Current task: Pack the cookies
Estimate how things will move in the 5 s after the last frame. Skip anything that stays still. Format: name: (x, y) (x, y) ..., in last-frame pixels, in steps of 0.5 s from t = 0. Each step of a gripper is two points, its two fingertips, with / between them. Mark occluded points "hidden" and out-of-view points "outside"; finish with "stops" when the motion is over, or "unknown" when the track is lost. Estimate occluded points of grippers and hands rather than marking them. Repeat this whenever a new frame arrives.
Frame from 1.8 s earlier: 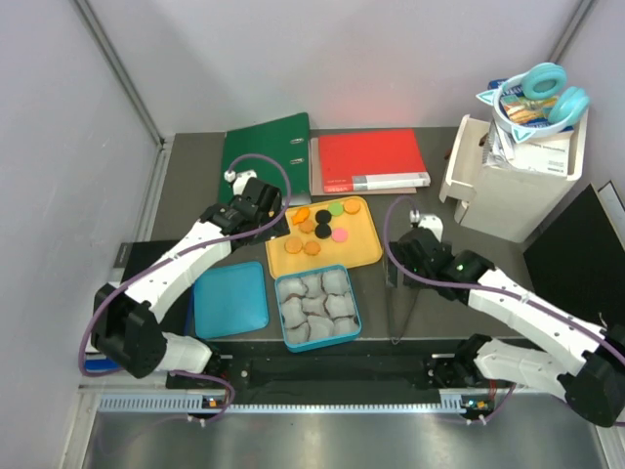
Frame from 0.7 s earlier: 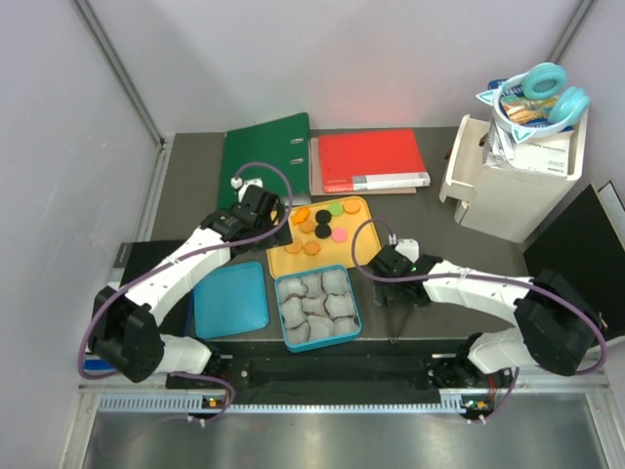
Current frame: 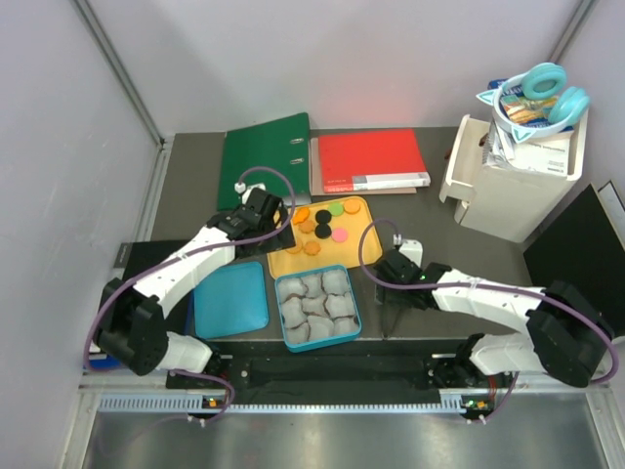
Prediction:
metal tongs: (394, 297) (394, 296) (384, 270) (374, 243) (345, 240) (337, 240) (339, 245) (341, 247) (346, 240) (365, 260) (372, 283)
black sandwich cookie: (323, 231) (323, 231) (323, 231) (323, 231) (323, 231) (323, 231) (323, 231) (323, 230) (326, 223) (337, 243) (341, 270)
robot's left gripper: (257, 251)/(289, 243) (258, 252)/(290, 244) (260, 254)/(292, 246) (258, 242)/(291, 233) (245, 236)/(278, 226) (241, 243)/(274, 233) (241, 243)/(274, 233) (241, 244)/(275, 234) (241, 244)/(274, 234) (243, 242)/(277, 234) (248, 242)/(282, 234)
robot's right gripper: (381, 299)/(406, 300) (388, 300)/(400, 301) (405, 261)/(421, 263) (377, 248)/(394, 245) (337, 242)/(356, 235) (331, 249)/(349, 242) (334, 252)/(351, 245) (339, 255)/(351, 251) (344, 248)/(354, 244) (365, 262)/(375, 257) (374, 295)/(384, 290)

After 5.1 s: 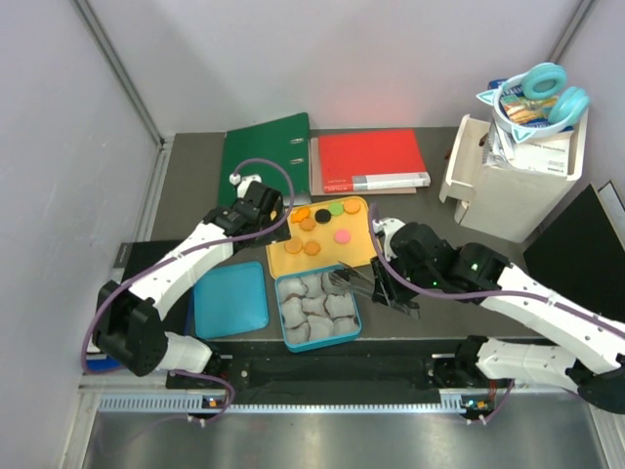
metal tongs: (372, 289) (363, 291) (358, 284) (349, 228) (340, 218) (343, 230) (345, 232) (343, 233) (338, 234) (343, 226) (338, 227)
robot's right gripper: (374, 297)/(383, 292) (367, 297)/(376, 291) (360, 292)/(378, 281) (349, 234)/(367, 229) (336, 224)/(352, 220) (340, 237)/(355, 233) (343, 242)/(360, 238) (341, 243)/(358, 239) (337, 243)/(348, 241) (340, 231)/(349, 229) (335, 235)/(354, 230)

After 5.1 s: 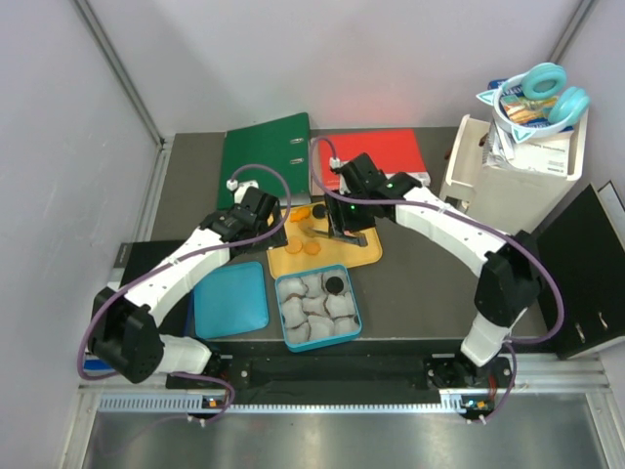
metal tongs: (336, 228) (329, 231) (330, 233) (352, 235) (360, 283) (349, 283) (341, 272) (334, 242) (335, 270) stops
round orange cookie: (306, 224) (307, 223) (310, 222) (320, 219) (325, 277) (318, 281) (318, 285) stops
robot's left gripper: (245, 248)/(278, 241) (242, 247)/(276, 239) (242, 247)/(276, 239) (246, 248)/(279, 241) (250, 240)/(283, 232) (246, 243)/(280, 236) (246, 244)/(279, 237) (239, 243)/(272, 235) (239, 245)/(272, 236) (258, 243)/(291, 239) (283, 254)/(313, 255)
robot's right gripper: (330, 235)/(348, 231) (324, 236)/(338, 232) (327, 236)/(337, 234) (354, 244)/(365, 238) (359, 290)/(367, 283) (347, 289)/(356, 281) (338, 273)/(354, 261) (335, 243)/(351, 235) (333, 239)/(349, 232) (339, 236)/(362, 227) (344, 242)/(368, 234)

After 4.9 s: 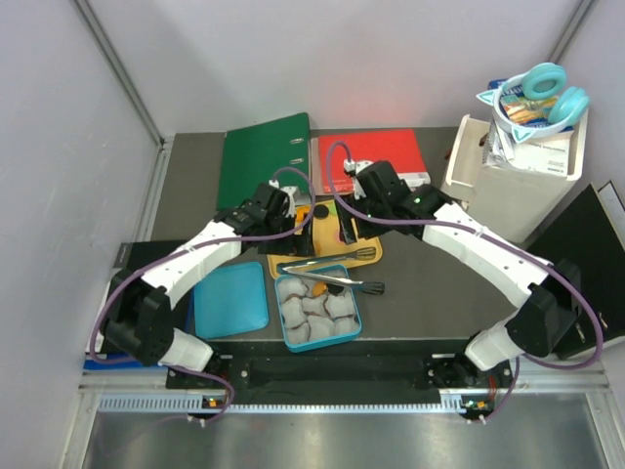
metal tongs: (335, 270) (335, 270) (335, 270) (335, 270) (335, 270) (333, 268) (345, 259) (352, 238) (345, 226) (341, 231) (298, 217)
robot's left gripper: (283, 252)/(313, 254) (282, 262)/(310, 261) (282, 252)/(312, 250) (280, 251)/(310, 248) (281, 251)/(310, 248) (281, 251)/(310, 248) (281, 251)/(310, 248) (282, 244)/(312, 240) (276, 233)/(307, 228) (307, 189)/(335, 197) (201, 201)/(231, 178)
robot's right gripper: (342, 237)/(366, 229) (350, 247)/(373, 239) (360, 257)/(380, 254) (360, 264)/(379, 259) (358, 287)/(372, 280) (356, 289)/(370, 282) (358, 284)/(367, 279) (355, 263)/(356, 263) (359, 251)/(360, 251) (358, 256)/(359, 256) (312, 236)/(312, 236)

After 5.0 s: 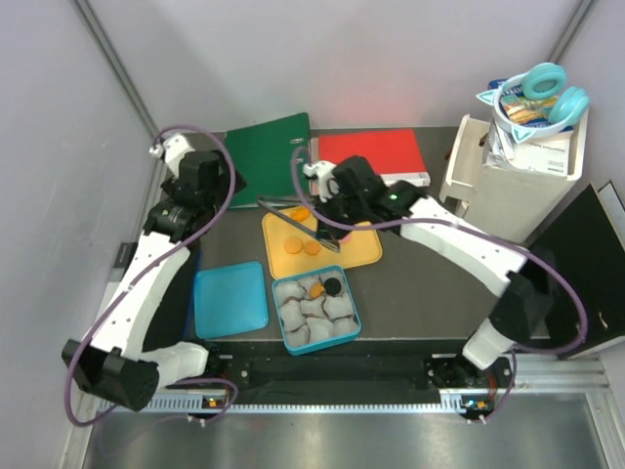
metal tongs: (301, 217) (256, 224) (250, 249) (252, 249) (253, 249) (253, 250) (253, 250) (253, 250) (256, 247) (259, 244) (251, 244)
robot's left gripper: (204, 197)/(234, 175) (183, 240)/(211, 214) (180, 243)/(209, 217) (227, 211)/(261, 206) (250, 213)/(280, 218) (251, 222)/(280, 226) (256, 220)/(285, 223) (255, 239)/(282, 242) (258, 225)/(285, 227) (252, 228)/(268, 228) (244, 219)/(252, 218)
robot's right gripper: (317, 237)/(318, 236) (265, 239)/(265, 238) (253, 251)/(266, 241) (301, 221)/(319, 207) (340, 251)/(358, 238) (350, 249)/(368, 236) stops

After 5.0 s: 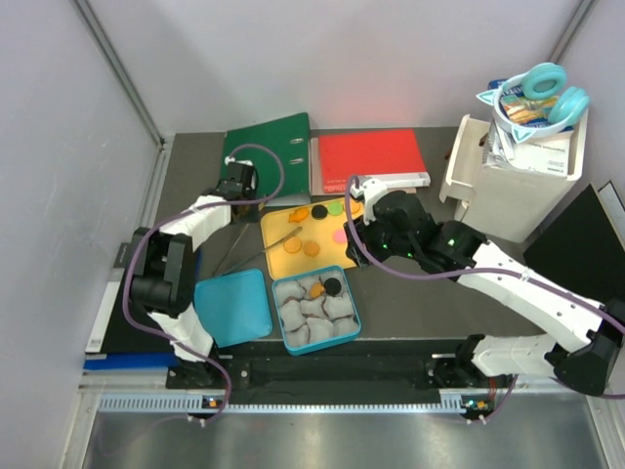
metal tongs: (251, 244) (251, 243) (251, 243) (251, 243) (251, 243) (249, 242) (247, 241) (248, 240) (244, 245) (238, 247) (230, 253)
blue square lid: (232, 308) (232, 308) (232, 308) (232, 308) (232, 308) (232, 308) (232, 308) (232, 308) (243, 319) stops
robot's left gripper: (244, 220)/(253, 219) (239, 209)/(241, 209) (226, 237)/(258, 235) (232, 244)/(263, 245) (245, 252)/(268, 255) (253, 246)/(266, 248) (255, 236)/(263, 237) (255, 238)/(265, 239) (263, 231)/(264, 231) (257, 227)/(258, 227) (236, 235)/(238, 235)

